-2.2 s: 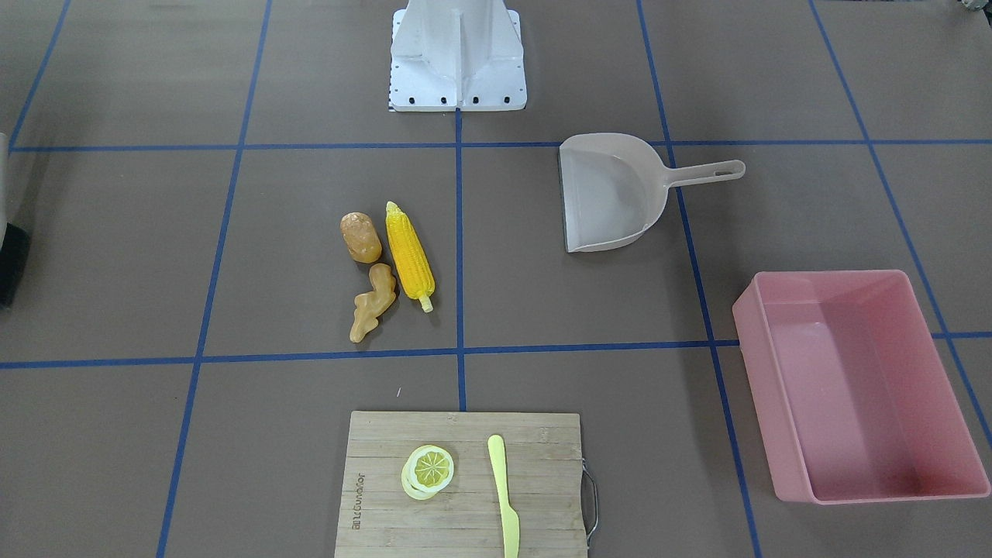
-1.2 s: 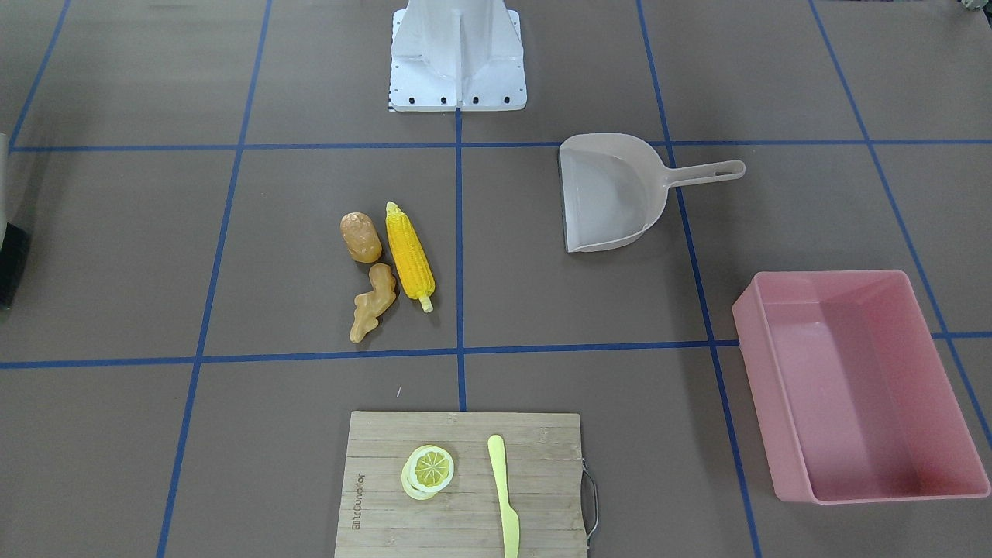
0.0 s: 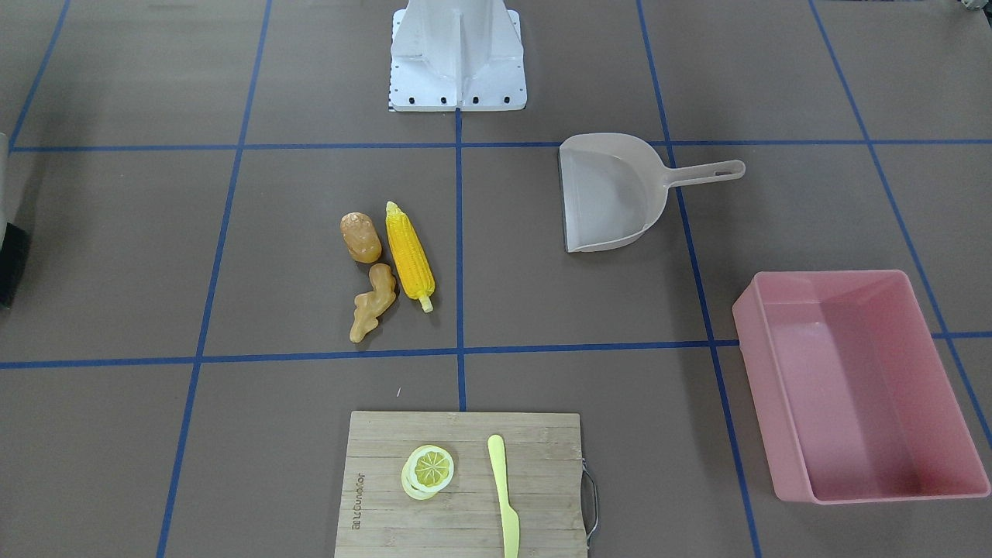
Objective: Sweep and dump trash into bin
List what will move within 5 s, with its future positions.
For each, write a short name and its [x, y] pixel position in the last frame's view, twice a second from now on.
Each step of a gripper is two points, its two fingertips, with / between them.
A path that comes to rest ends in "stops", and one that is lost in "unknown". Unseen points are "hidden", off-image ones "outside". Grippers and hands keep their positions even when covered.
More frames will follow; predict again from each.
robot's left gripper: outside outside outside outside/[975, 162] [923, 159]/[853, 137] [807, 149]/[756, 113] [774, 168]/[744, 126] [745, 181]/[726, 138] [721, 188]/[707, 145] [713, 206]/[699, 162] [697, 206]/[686, 163]
robot's right gripper: outside [30, 165]/outside [39, 166]/outside [36, 169]/outside [28, 172]/[10, 171] [27, 175]/[11, 174] [4, 181]/outside [1, 175]/outside outside [20, 152]/[8, 153] [70, 131]/[58, 134]

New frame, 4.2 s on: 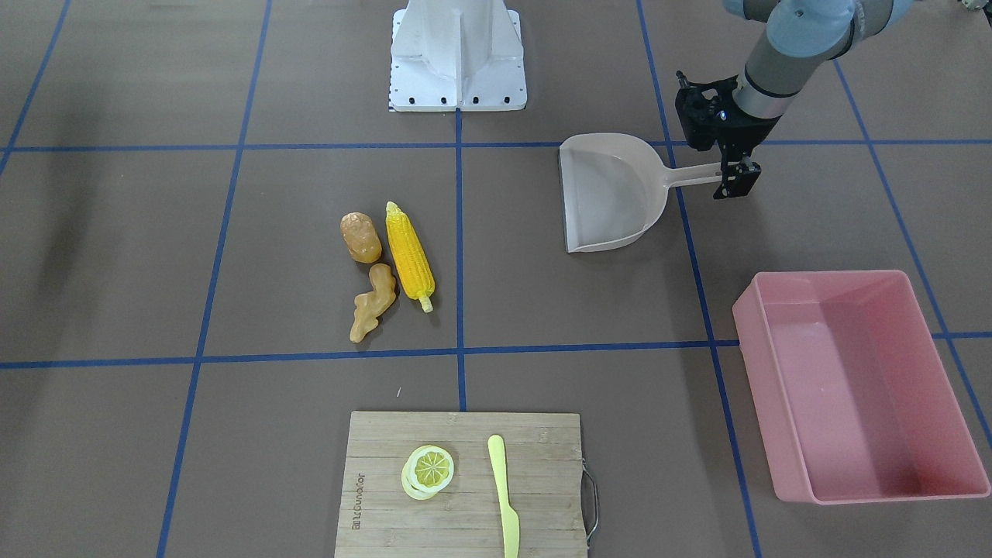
white hand brush with black bristles: hidden hidden hidden [133, 203] [195, 220] [258, 238] [291, 245] [308, 250] [323, 254] [339, 253] [354, 253]
beige dustpan: [623, 189] [623, 189] [623, 189] [623, 189] [622, 188] [622, 188] [624, 183] [597, 201] [560, 227] [530, 245] [499, 263]
brown potato: [361, 237] [361, 237] [361, 237] [361, 237] [361, 237] [361, 237] [361, 237] [361, 237] [363, 237] [374, 233] [385, 230]
tan ginger root: [372, 302] [372, 302] [372, 302] [372, 302] [372, 302] [372, 302] [372, 302] [372, 302] [374, 302] [389, 297] [404, 293]
robot's left gripper: [718, 196]/[703, 153] [706, 207]/[693, 164] [695, 206]/[684, 163] [702, 204]/[691, 160] [711, 198]/[700, 155] [704, 185]/[700, 170] [707, 167]/[707, 166] [695, 173]/[695, 172] [650, 203]/[650, 203] [608, 235]/[608, 234] [586, 244]/[586, 244]
robot's right gripper: [3, 169]/outside [36, 137]/[25, 139] [98, 125]/[86, 129] [165, 106]/[153, 113] [226, 108]/[214, 117] [257, 147]/[245, 154] [283, 160]/[272, 168] [289, 166]/[278, 173] [308, 172]/[297, 180] [318, 173]/[307, 181] [333, 171]/[322, 179]

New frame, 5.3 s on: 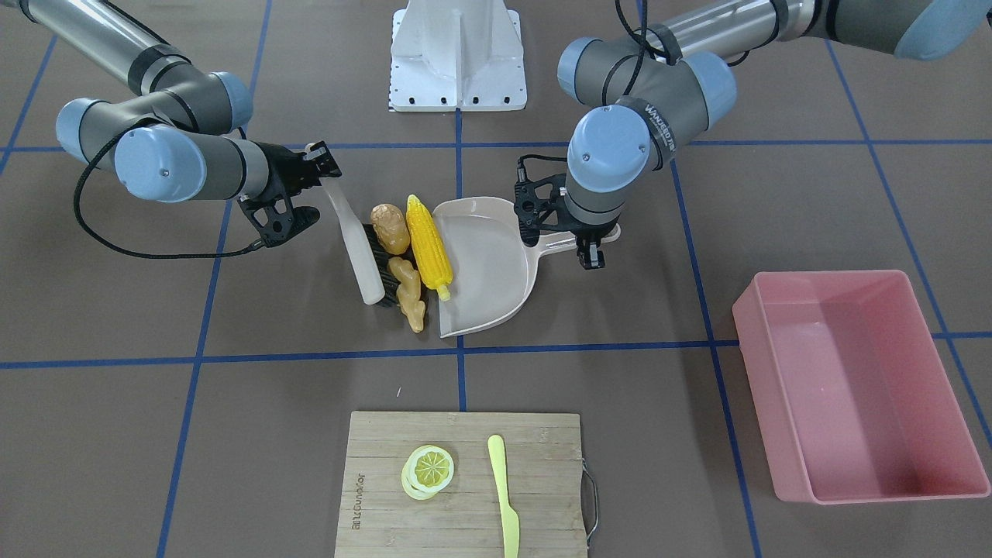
white hand brush with black bristles: [363, 251] [387, 248] [412, 244] [428, 243] [409, 254] [328, 283] [247, 312] [170, 332] [108, 320] [46, 307] [12, 276]
beige dustpan: [493, 262] [491, 259] [488, 256] [487, 254] [487, 252] [483, 250] [478, 248] [503, 246] [640, 246] [776, 245] [872, 242]
yellow corn cob: [428, 246] [450, 236] [471, 226] [488, 219] [489, 218] [484, 212] [478, 207] [500, 202] [623, 198] [746, 193] [846, 187]
brown potato: [391, 228] [412, 223] [434, 219] [450, 215] [451, 213] [444, 210] [437, 206] [457, 204] [580, 209] [704, 214] [810, 216]
tan ginger root: [408, 293] [432, 286] [456, 279] [472, 274] [471, 272] [469, 269] [468, 266] [497, 263] [639, 258] [781, 253] [885, 251]
robot's left gripper: [581, 243]/[581, 243] [580, 242]/[580, 241] [579, 239]/[579, 239] [575, 239]/[575, 239] [579, 244]/[579, 243] [578, 246]/[578, 246] [564, 241]/[564, 241] [578, 215]/[578, 214] [706, 206]/[706, 205] [854, 189]/[854, 188] [927, 163]/[926, 163]
robot's right gripper: [344, 170]/[332, 178] [370, 164]/[359, 172] [400, 162]/[388, 170] [409, 161]/[397, 169] [404, 166]/[391, 173] [385, 170]/[372, 177] [312, 201]/[299, 207] [202, 242]/[189, 245] [129, 255]/[116, 258] [67, 247]/[53, 251] [44, 189]/[29, 192]

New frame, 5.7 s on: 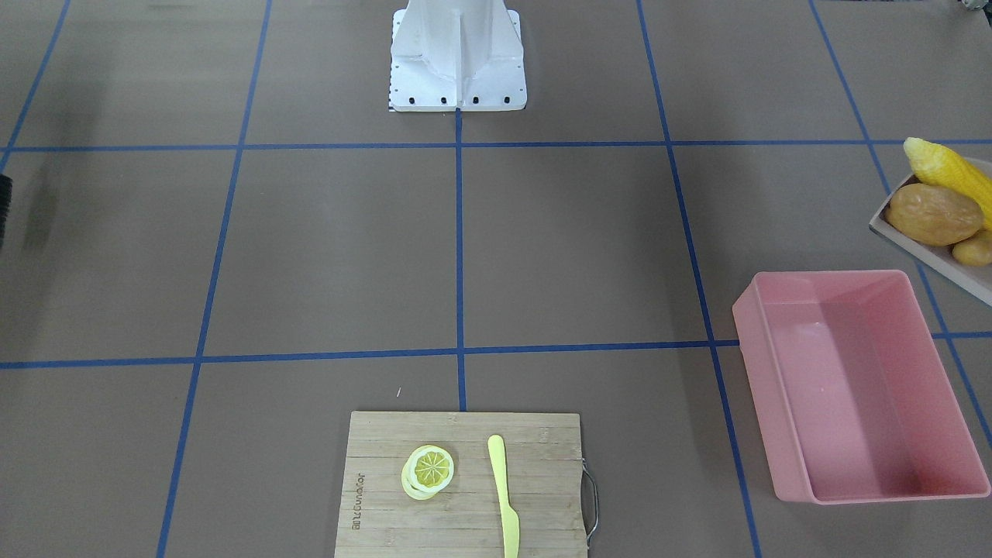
white hand brush with black bristles: [3, 205] [4, 205] [6, 206] [20, 217] [32, 222] [45, 227] stops
beige dustpan: [949, 233] [954, 259] [959, 287] [950, 323] [947, 330] [943, 337] [955, 316] [971, 290] [942, 317] [910, 347] [879, 377]
yellow corn cob: [955, 175] [965, 198] [974, 223] [959, 267] [932, 308] [905, 349] [866, 378] [825, 406] stops
brown potato: [935, 214] [950, 243] [962, 273] [937, 303] [880, 341] [823, 378] [806, 390] [796, 396] hidden hidden hidden
tan ginger root: [977, 250] hidden hidden [976, 340] [929, 371] [883, 403] [857, 424] [834, 444] stops
robot's right gripper: [5, 116]/outside [3, 119]/outside [23, 134]/[8, 135] [51, 142]/[37, 143] [65, 149]/[50, 151] [73, 159]/[59, 161] [85, 160]/[44, 166] [60, 170]/[8, 177] outside outside outside

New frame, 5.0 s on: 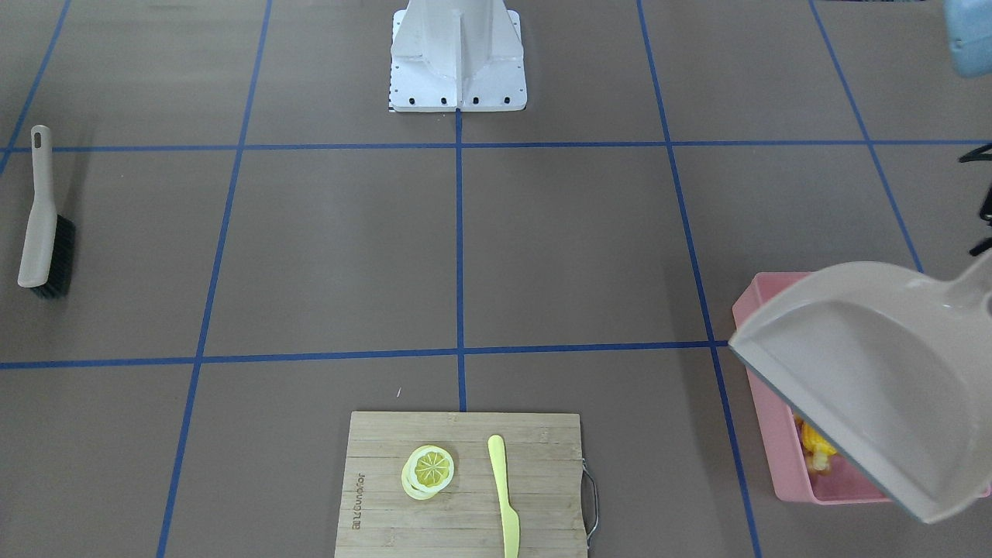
beige dustpan: [877, 378] [678, 312] [568, 260] [563, 257] stops
robot's left gripper: outside [774, 238]/[774, 237] [669, 219]/[668, 219] [648, 215]/[648, 215] [639, 224]/[639, 223] [641, 232]/[640, 229] [658, 257]/[642, 207] [678, 251]/[647, 203] [809, 263]/[745, 234] [967, 242]/[894, 234] outside/[985, 216]

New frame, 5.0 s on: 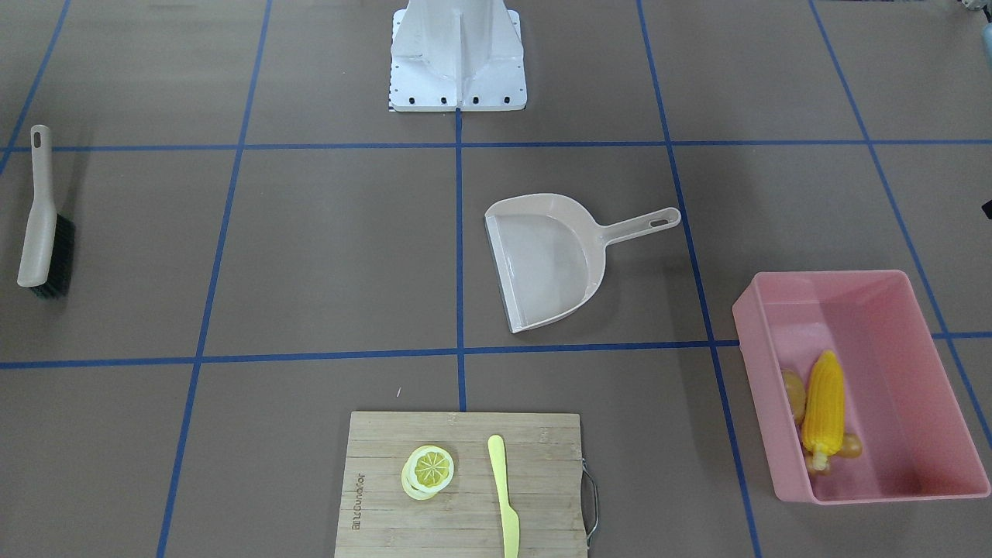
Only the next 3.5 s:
robot's left gripper: outside/[986, 215] outside outside stops

